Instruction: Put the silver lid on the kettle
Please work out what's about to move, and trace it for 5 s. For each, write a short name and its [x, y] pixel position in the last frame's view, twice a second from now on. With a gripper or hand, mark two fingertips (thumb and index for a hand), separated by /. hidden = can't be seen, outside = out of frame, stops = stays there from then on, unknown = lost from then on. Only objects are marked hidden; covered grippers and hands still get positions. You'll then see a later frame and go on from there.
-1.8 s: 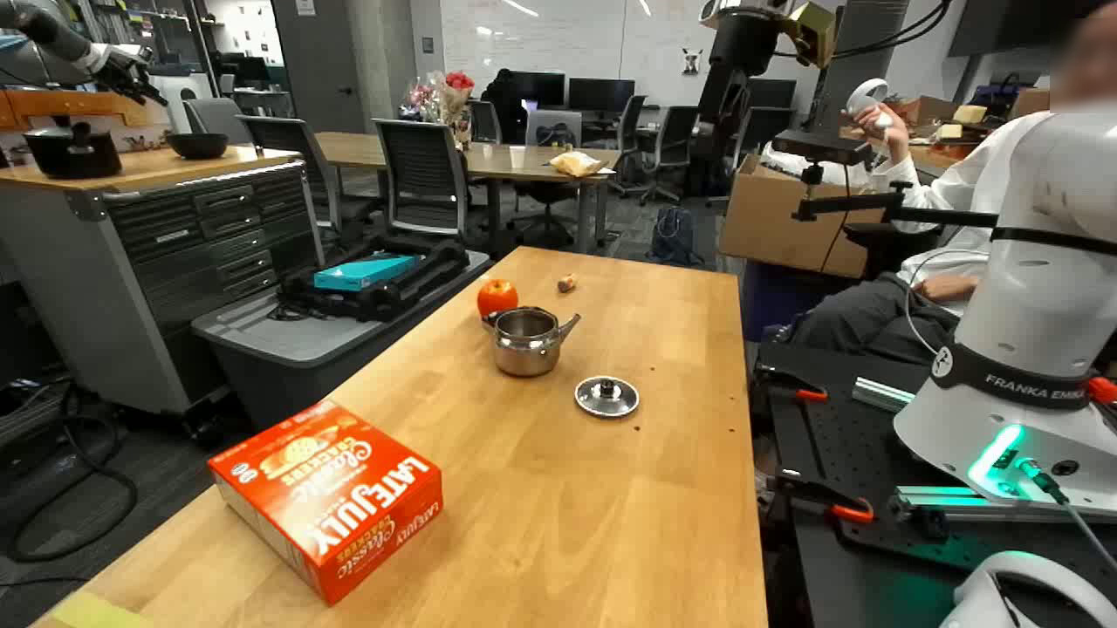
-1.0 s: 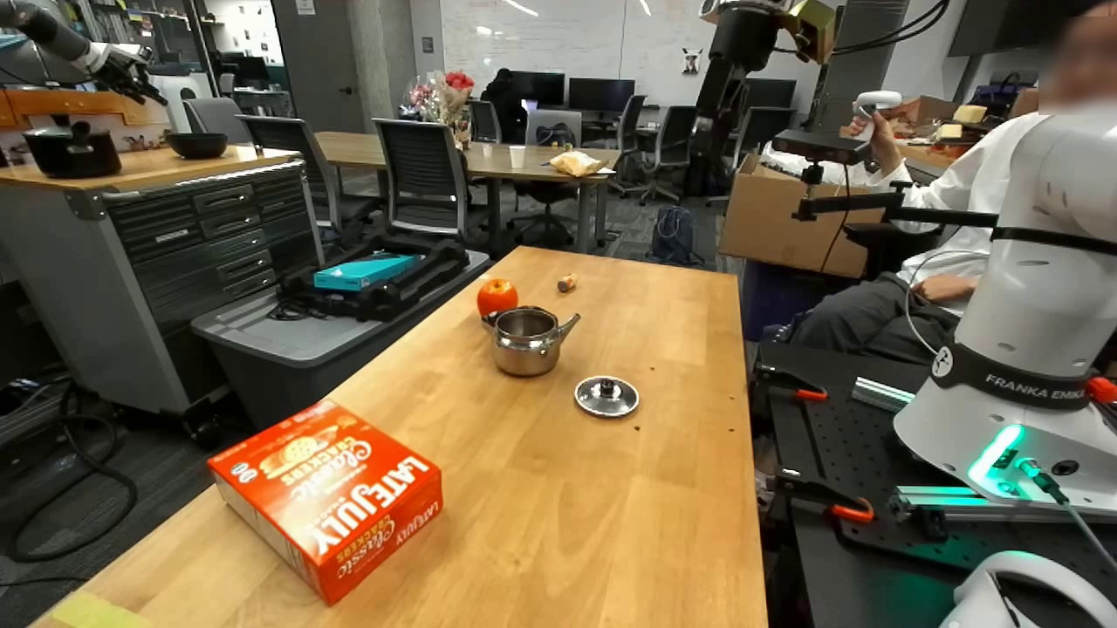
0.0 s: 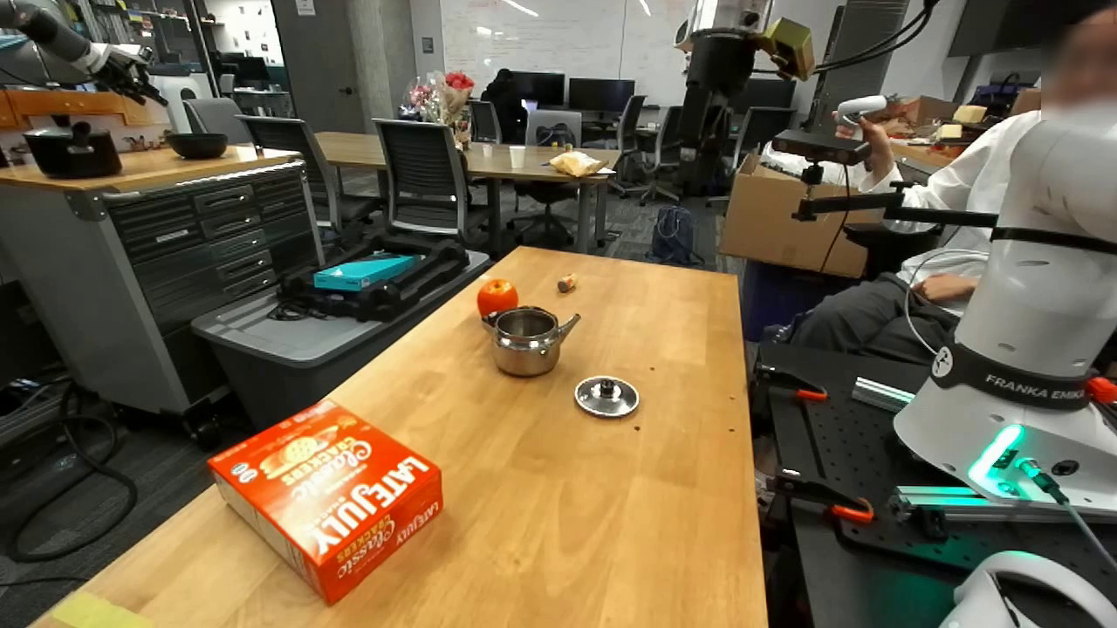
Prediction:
human hand on the left: [862, 119]/[845, 131] [864, 138]/[846, 150] [865, 154]/[847, 166] [865, 169]/[848, 181] [862, 184]/[843, 198] [849, 200]/[827, 215] [846, 204]/[824, 218] [852, 213]/[832, 225] [852, 223]/[831, 232] [850, 232]/[833, 244] [850, 235]/[833, 248]
gripper: [703, 183]/[686, 181] [687, 213]/[669, 219] [658, 246]/[641, 259] [644, 278]/[626, 293] [636, 302]/[616, 315] [621, 317]/[596, 330] [613, 339]/[588, 355] [619, 354]/[595, 374] [624, 360]/[600, 382] [620, 364]/[595, 384] [617, 370]/[591, 391]

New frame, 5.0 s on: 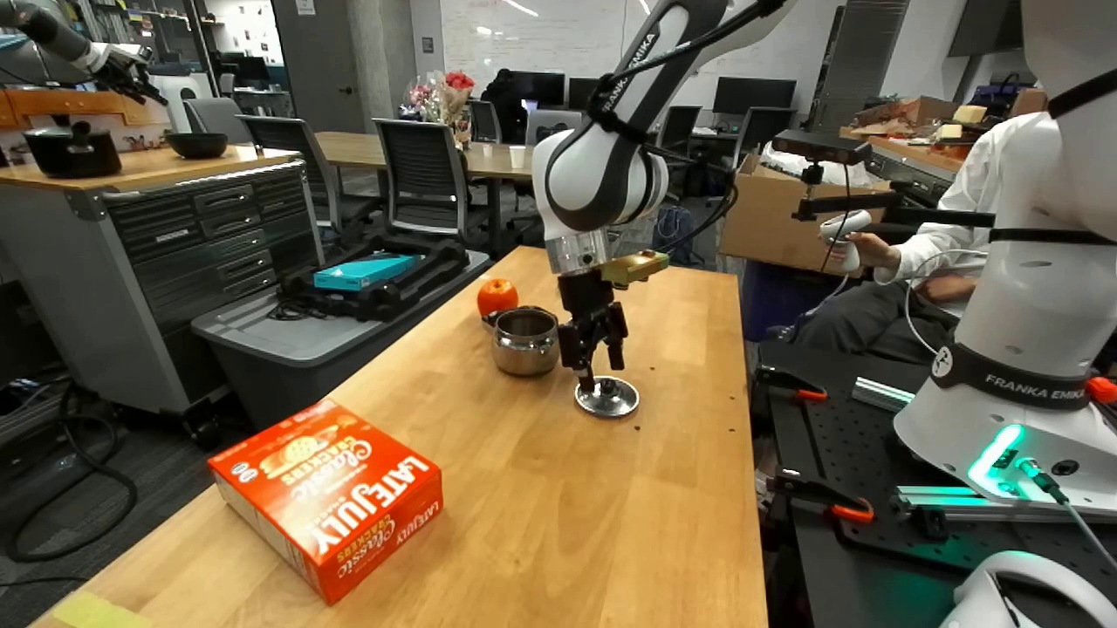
silver lid: [606, 396] [606, 397] [606, 397] [605, 391] [605, 371] [604, 350] [592, 310] [579, 269] [566, 235] [557, 246] [547, 256]
human hand on the left: [850, 235]/[833, 248] [851, 230]/[833, 241] [853, 224]/[833, 235] [853, 211]/[833, 222] [853, 185]/[833, 195] [853, 159]/[834, 169] [832, 154]/[812, 164] [809, 151]/[788, 160] [788, 151]/[767, 160] [783, 170]/[762, 179] [777, 189]/[757, 198]
gripper: [617, 370]/[591, 391] [610, 383]/[597, 393] [607, 383]/[598, 390] [607, 383]/[599, 390] [608, 369]/[601, 376] [604, 337]/[597, 344] [590, 289]/[584, 295] [579, 248]/[572, 253] [570, 217]/[562, 219] [563, 210]/[554, 211] [551, 233]/[543, 235]

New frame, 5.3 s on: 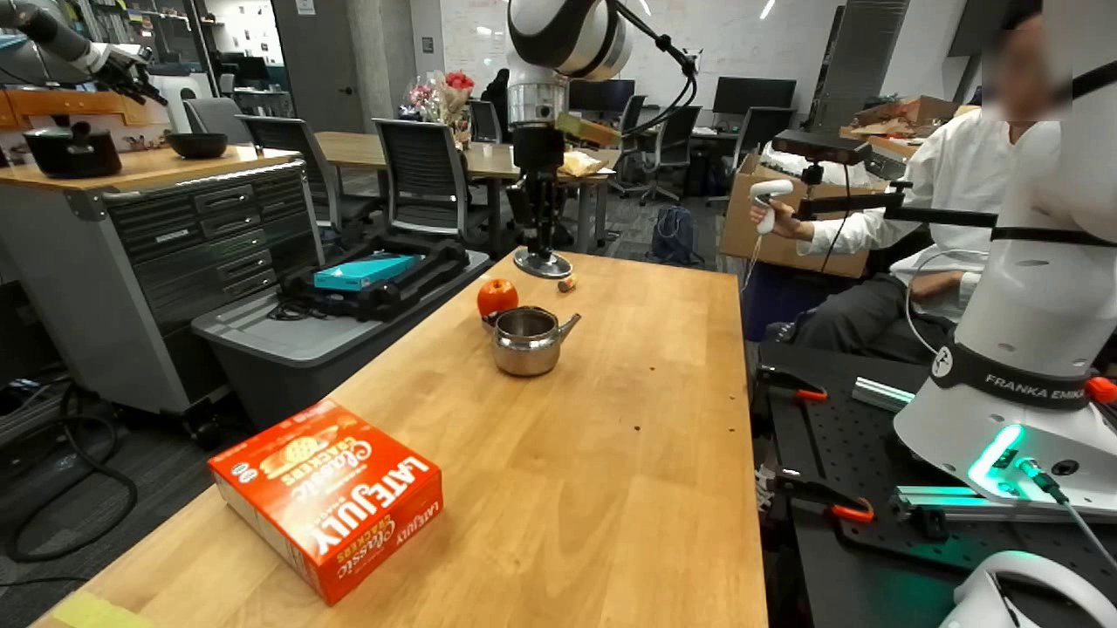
silver lid: [541, 263] [535, 279] [529, 295] [523, 318] [517, 319] [520, 317] [524, 314] [527, 318] [531, 321] [537, 323] [545, 324]
human hand on the left: [773, 202]/[754, 211] [776, 212]/[756, 222] [778, 222]/[757, 232] [775, 220]/[754, 230] [777, 215]/[756, 225] [779, 220]/[758, 229] [782, 225]/[761, 234] [783, 225]/[762, 235] [785, 222]/[764, 233] [786, 218]/[767, 229] [788, 212]/[769, 221]
gripper: [545, 251]/[537, 253] [537, 252]/[529, 254] [532, 282]/[524, 285] [524, 307]/[516, 311] [519, 306]/[510, 310] [522, 303]/[513, 306] [527, 301]/[518, 304] [529, 307]/[520, 310] [532, 310]/[523, 313] [539, 311]/[531, 315] [550, 313]/[542, 317]

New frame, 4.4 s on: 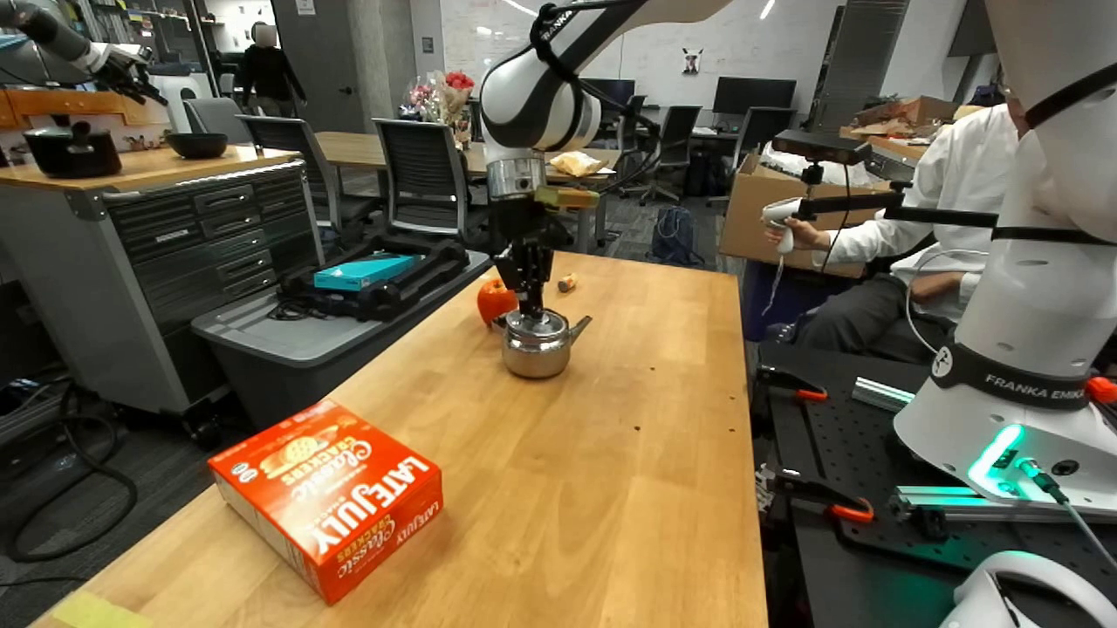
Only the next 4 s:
human hand on the left: [785, 220]/[766, 230] [788, 213]/[768, 222] [790, 207]/[771, 214] [806, 184]/[788, 192] [833, 151]/[815, 161] [852, 135]/[833, 140] [866, 127]/[845, 130] [878, 137]/[854, 146] [881, 178]/[864, 187]
human hand on the right: [914, 279]/[911, 295] [914, 279]/[911, 295] [914, 279]/[911, 295] [914, 279]/[911, 295] [914, 279]/[911, 295] [914, 279]/[911, 295] [914, 279]/[911, 295] [911, 268]/[905, 282] [904, 242]/[892, 255]
gripper: [538, 311]/[529, 314] [548, 312]/[540, 317] [556, 311]/[545, 318] [558, 294]/[532, 308] [557, 251]/[532, 264] [562, 205]/[543, 223] [590, 212]/[578, 231] [629, 234]/[623, 245] [647, 233]/[642, 242]

